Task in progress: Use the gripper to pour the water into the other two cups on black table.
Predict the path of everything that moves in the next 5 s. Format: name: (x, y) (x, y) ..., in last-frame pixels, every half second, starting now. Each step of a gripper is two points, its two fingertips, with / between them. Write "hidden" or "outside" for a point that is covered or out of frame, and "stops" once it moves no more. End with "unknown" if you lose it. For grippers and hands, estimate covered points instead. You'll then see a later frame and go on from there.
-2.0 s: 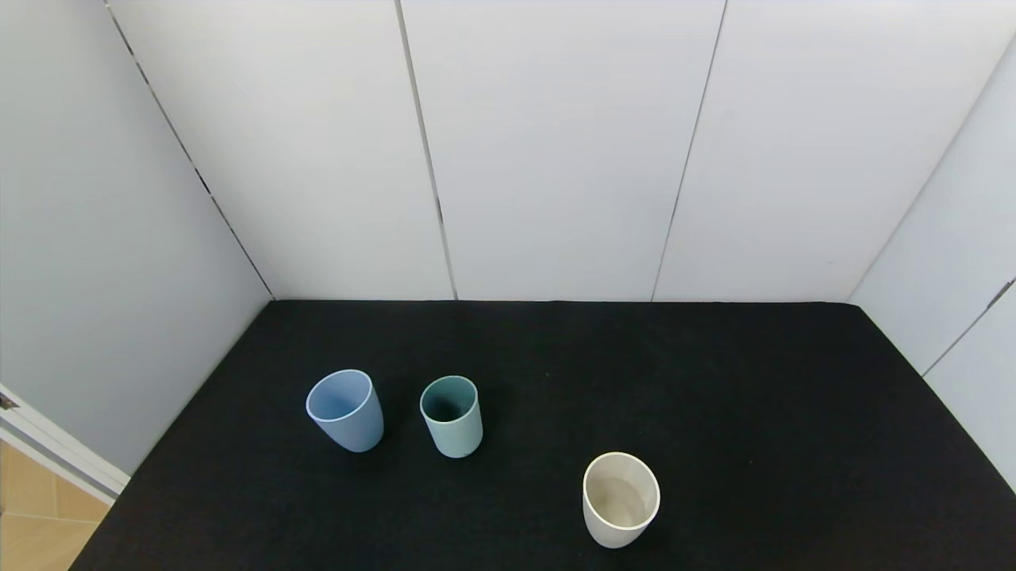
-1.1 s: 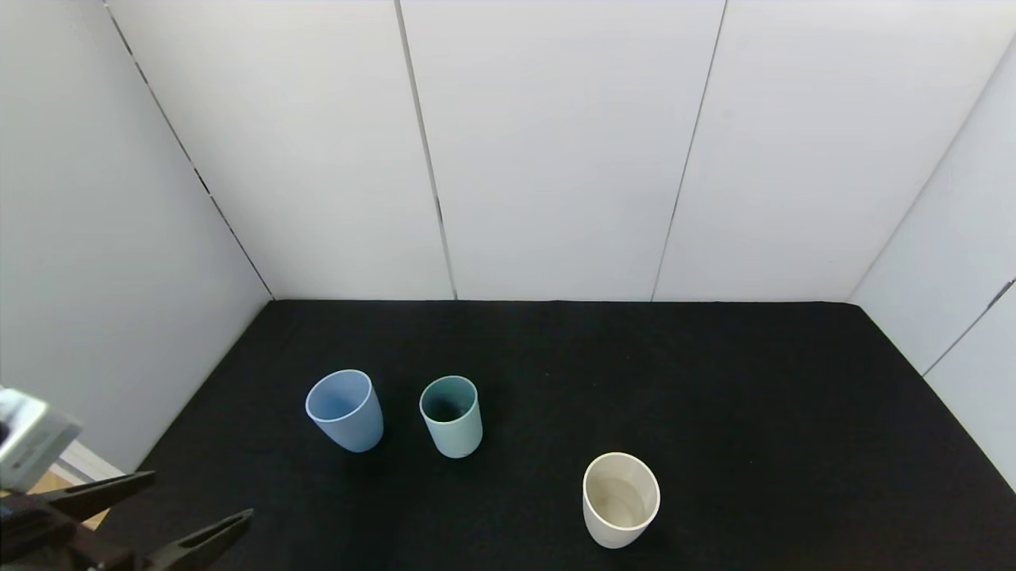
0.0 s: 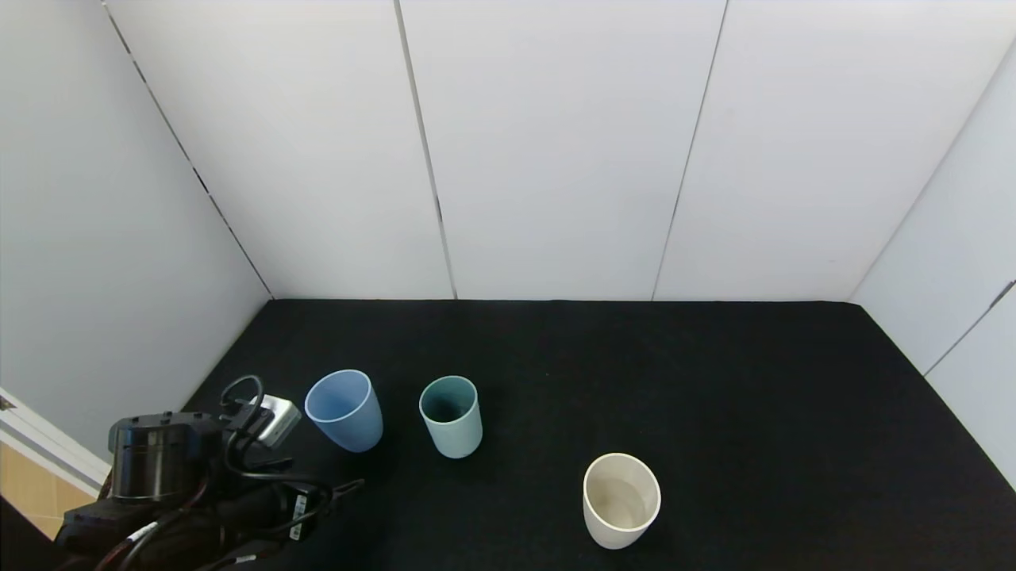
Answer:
light blue cup: (346, 411) (346, 411) (346, 411) (344, 410) (343, 410) (341, 408) (336, 391) (332, 365) (338, 349) (347, 349) (358, 353)
robot's left gripper: (289, 465)/(356, 484) (306, 439)/(370, 456) (313, 420)/(376, 437) (316, 410)/(379, 426) (324, 412)/(369, 423) (322, 413)/(365, 427) (315, 393)/(358, 412) (306, 360)/(349, 388) (307, 339)/(346, 377) (312, 333)/(346, 376) (325, 337)/(355, 383)

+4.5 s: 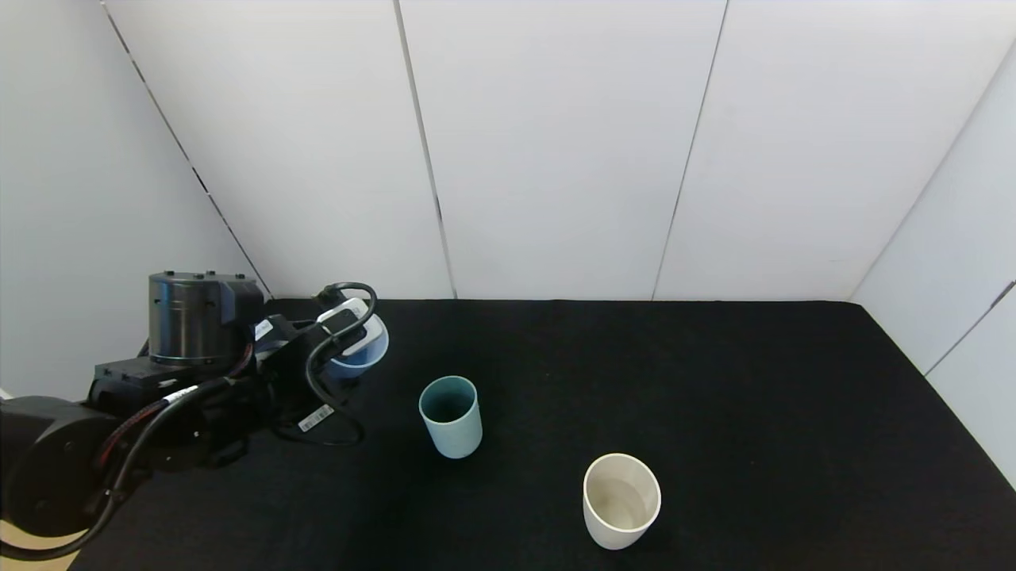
light blue cup: (348, 349) (359, 353) (370, 357) (379, 362) (383, 367) (388, 373) (393, 374) (396, 373) (400, 379) (400, 378) (399, 371)
robot's left gripper: (313, 333)/(347, 377) (326, 338)/(356, 384) (354, 333)/(381, 379) (361, 343)/(383, 390) (363, 346)/(381, 394) (361, 348)/(376, 398) (365, 348)/(376, 399) (374, 344)/(381, 394) (383, 351)/(386, 401) (383, 350)/(386, 400) (381, 342)/(388, 392)

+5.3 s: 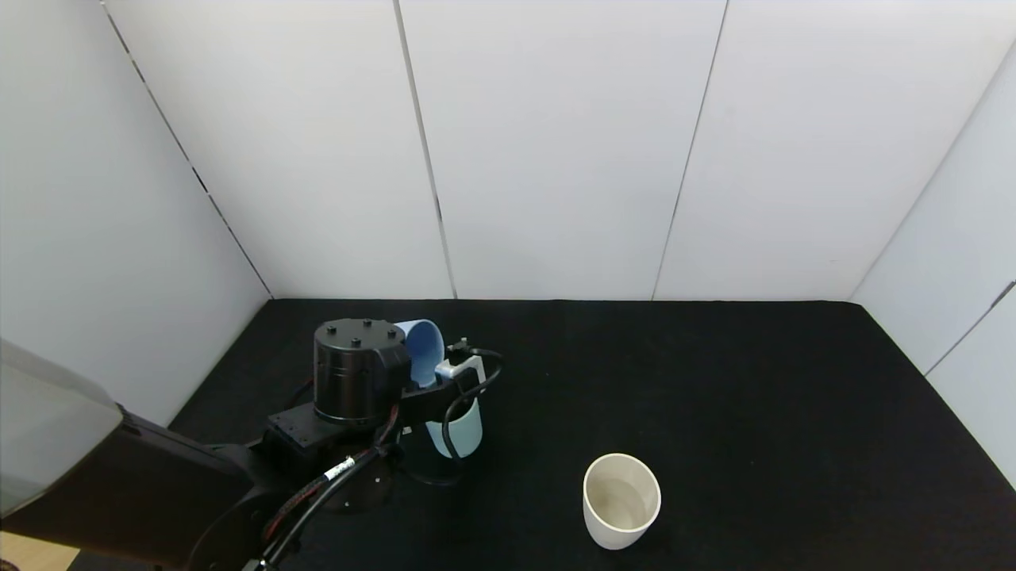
light blue cup: (402, 358) (403, 347) (421, 325) (454, 313) (520, 326) (561, 354) (568, 382) (565, 390) stops
robot's left gripper: (377, 331)/(392, 379) (371, 326)/(399, 369) (378, 300)/(415, 343) (420, 293)/(455, 338) (491, 307)/(520, 353) (530, 334)/(554, 380) (547, 361)/(566, 410) (543, 362)/(555, 412) (536, 370)/(540, 421) (541, 356)/(541, 407) (552, 362)/(549, 413)

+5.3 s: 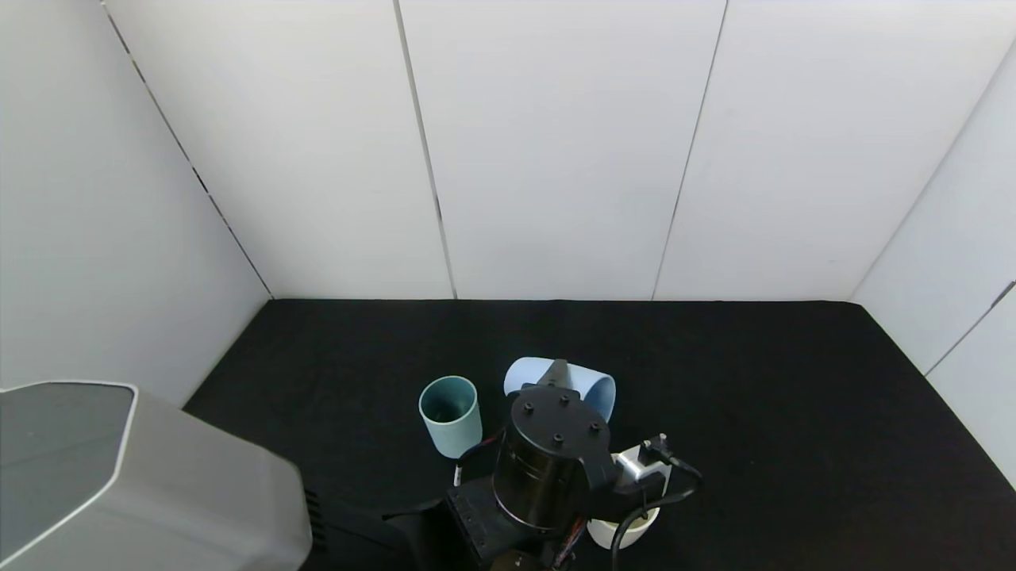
light blue cup: (562, 393) (562, 394) (563, 396) (563, 393) (562, 391) (561, 389) (550, 378) (533, 360) (470, 306) (366, 274) (320, 261)
robot's left gripper: (554, 368)/(549, 419) (561, 371)/(552, 422) (560, 377)/(546, 427) (568, 369)/(549, 418) (571, 369)/(550, 417) (565, 367)/(547, 416) (549, 360)/(541, 410) (514, 329)/(527, 382) (434, 283)/(474, 332) (329, 260)/(390, 296) (285, 266)/(349, 277)

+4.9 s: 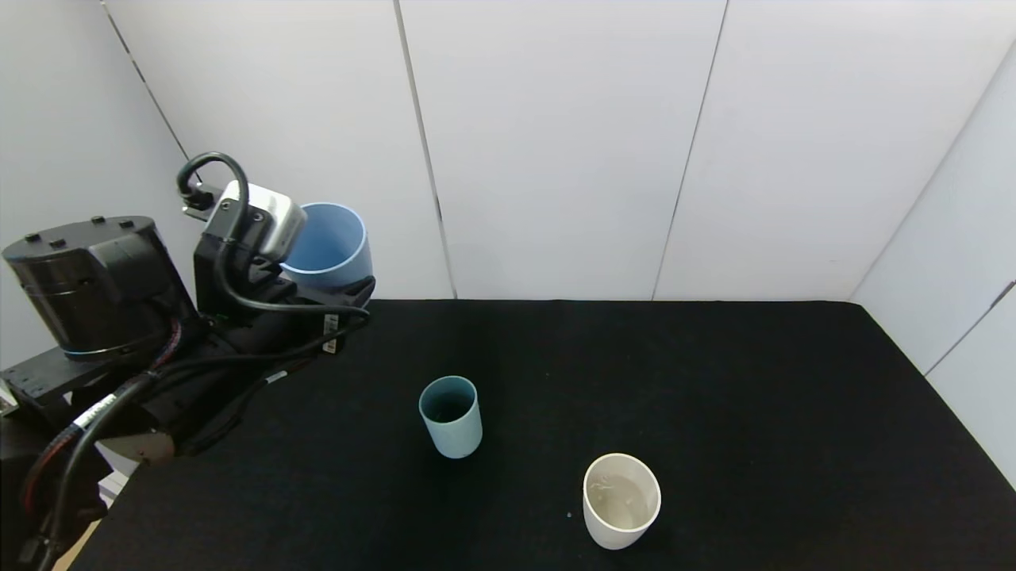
light blue cup: (327, 257) (302, 270) (330, 317) (347, 350) (353, 362) stops
robot's left gripper: (297, 260)/(361, 281) (277, 281)/(332, 281) (304, 321)/(351, 320) (329, 357)/(372, 359) (336, 372)/(377, 374) (330, 371)/(381, 374) (321, 360)/(380, 363) (303, 331)/(369, 334) (266, 311)/(345, 315) (143, 366)/(251, 373) outside/(107, 566)

